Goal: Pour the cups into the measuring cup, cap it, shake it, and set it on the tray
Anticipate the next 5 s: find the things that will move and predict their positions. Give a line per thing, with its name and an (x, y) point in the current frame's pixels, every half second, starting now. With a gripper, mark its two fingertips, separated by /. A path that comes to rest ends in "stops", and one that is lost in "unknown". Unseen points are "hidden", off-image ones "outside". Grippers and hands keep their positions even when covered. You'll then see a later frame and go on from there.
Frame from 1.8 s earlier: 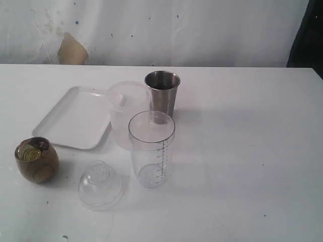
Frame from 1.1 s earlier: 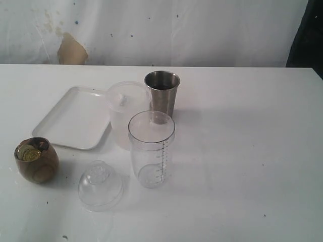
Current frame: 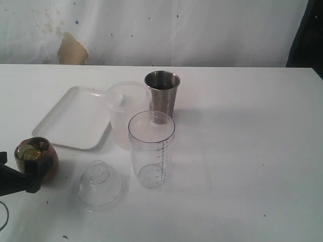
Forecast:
wooden cup: (37, 160) (37, 160) (39, 156) (38, 152) (37, 136) (53, 109) (80, 99) (104, 99) (119, 98) (122, 93) (118, 89)
brown and gold pieces: (33, 152) (33, 152) (35, 148) (33, 145) (29, 129) (46, 100) (81, 90) (110, 90) (129, 89) (137, 87) (142, 91)
robot's left gripper: (7, 156)/(50, 160) (16, 157)/(57, 162) (25, 155)/(59, 160) (28, 156)/(59, 161) (21, 133)/(54, 138) (39, 110)/(74, 117) (66, 91)/(104, 111) (93, 85)/(119, 122) (104, 80)/(119, 122) (111, 71)/(120, 114) (120, 68)/(117, 110)

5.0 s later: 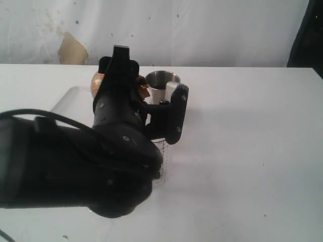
wooden cup: (118, 89) (130, 86) (135, 84) (136, 82) (132, 90) (128, 92) (102, 73) (50, 89) (52, 139) (63, 161) (56, 161)
brown and gold pieces: (142, 91) hidden hidden hidden (151, 169) stops
robot's left gripper: (120, 68)/(117, 110) (138, 69)/(129, 108) (145, 65)/(130, 102) (148, 63)/(129, 98) (146, 79)/(119, 108) (143, 81)/(118, 111) (110, 33)/(119, 81) (10, 71)/(54, 80) (54, 147)/(80, 166) (52, 155)/(79, 168) (45, 158)/(74, 170)

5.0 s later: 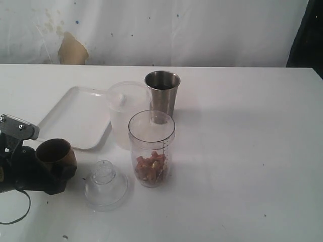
robot's left gripper: (45, 158)/(74, 170) (37, 161)/(75, 175) (24, 132)/(68, 141) outside outside outside outside outside outside stops

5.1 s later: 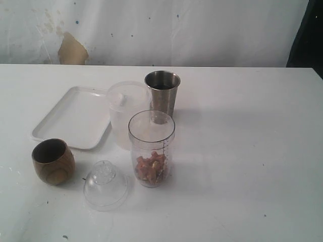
steel cup: (163, 96) (163, 96) (163, 96) (163, 96) (163, 96) (163, 96) (163, 96) (162, 94) (170, 89) (197, 84) (221, 83)
robot's right gripper: outside outside (278, 17)/(278, 17) (214, 71)/(218, 71) (183, 103)/(203, 92) (167, 109)/(188, 98) (157, 107)/(176, 95) (146, 97)/(164, 87) (154, 91)/(172, 79) (181, 81)/(203, 64) (205, 96)/(230, 71)

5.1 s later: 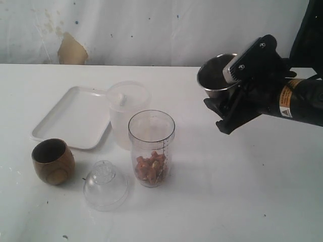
steel cup: (224, 86) (216, 101) (215, 102) (205, 104) (197, 104) (198, 101) (198, 98) (199, 97) (199, 95) (200, 94) (198, 93)
robot's right gripper: (204, 101)/(229, 75) (197, 119)/(221, 87) (196, 115)/(220, 81) (189, 120)/(208, 83) (184, 121)/(201, 84) (189, 119)/(205, 81) (191, 116)/(206, 78) (190, 117)/(201, 77) (192, 114)/(202, 74) stops

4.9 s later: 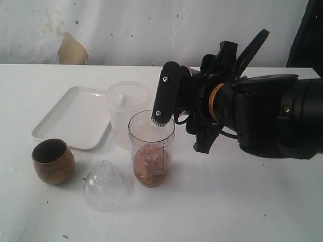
steel cup: (200, 94) (192, 89) (194, 56) (201, 51) (194, 69) (184, 94) (181, 101) (181, 103) (180, 105) stops
robot's right gripper: (192, 112)/(202, 72) (171, 107)/(190, 68) (167, 64)/(200, 39) (174, 48)/(204, 40) (170, 70)/(197, 64) (164, 99)/(187, 90) (165, 105)/(187, 96) (162, 108)/(187, 97) (172, 112)/(200, 100) (241, 116)/(257, 112) (286, 155)/(286, 155)

